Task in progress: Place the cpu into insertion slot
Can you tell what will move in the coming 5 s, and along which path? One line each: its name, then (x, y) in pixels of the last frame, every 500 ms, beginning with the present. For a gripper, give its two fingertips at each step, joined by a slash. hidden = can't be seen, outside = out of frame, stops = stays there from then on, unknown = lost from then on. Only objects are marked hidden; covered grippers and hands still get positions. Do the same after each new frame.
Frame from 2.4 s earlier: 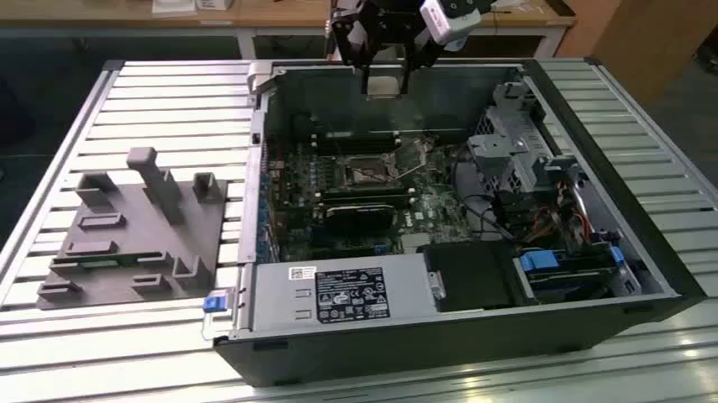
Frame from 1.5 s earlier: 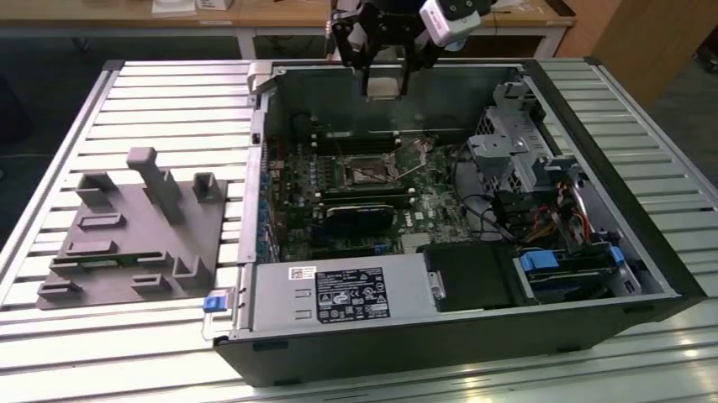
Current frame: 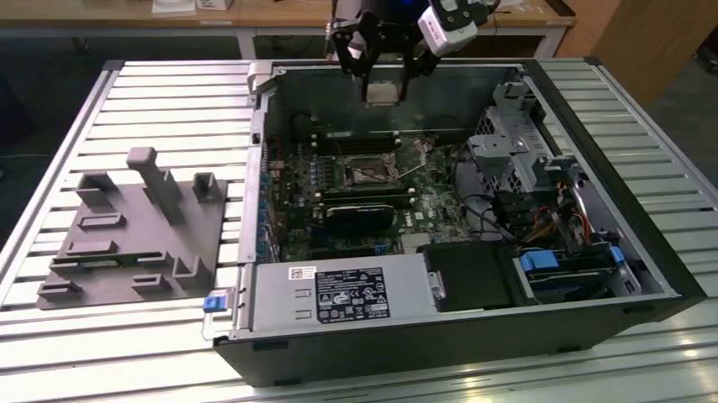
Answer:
square silver CPU chip: (383, 94) (383, 95) (382, 97) (382, 99) (381, 102) (381, 106) (380, 111) (380, 116) (379, 122) (378, 127) (378, 131)
gripper: (397, 105)/(366, 105) (397, 106)/(366, 106) (397, 108)/(366, 108) (396, 109)/(366, 109) (396, 111)/(366, 111) (395, 116)/(365, 116) (394, 120)/(364, 121) (393, 125)/(364, 126) (393, 130)/(364, 130) (392, 134)/(363, 135) (391, 139)/(363, 139)

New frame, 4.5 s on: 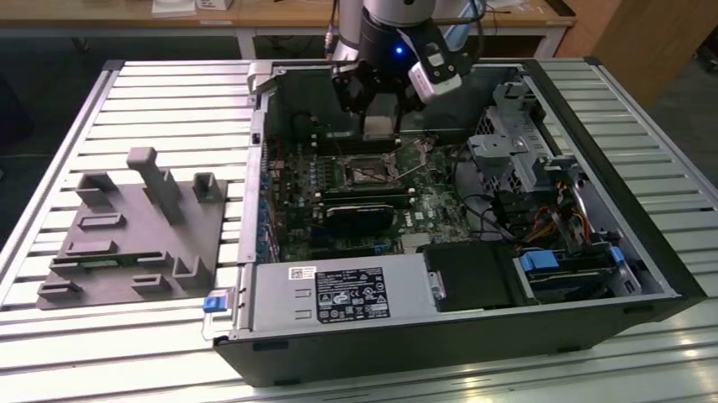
square silver CPU chip: (378, 127) (378, 131) (377, 135) (376, 138) (376, 141) stops
gripper: (392, 134)/(363, 135) (391, 139)/(363, 139) (390, 141)/(362, 142) (389, 144)/(362, 145) (389, 148)/(362, 148) (388, 150)/(361, 151) stops

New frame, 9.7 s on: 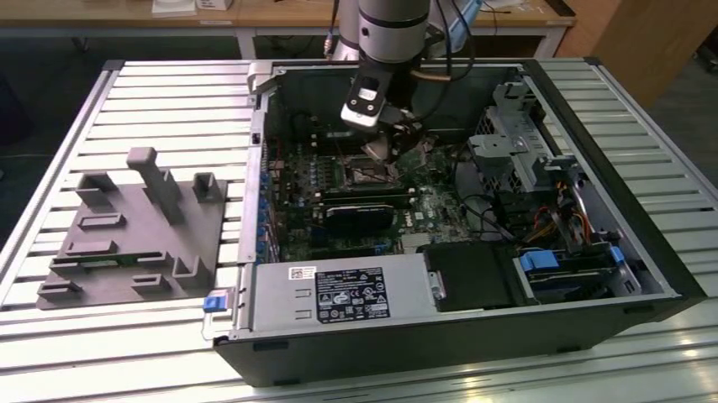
gripper: (391, 164)/(374, 147) (391, 165)/(376, 147) (391, 166)/(377, 147) (390, 167)/(379, 148) (389, 168)/(380, 148) (389, 169)/(381, 149) (388, 170)/(382, 150) (386, 171)/(380, 151) (382, 173)/(376, 153) stops

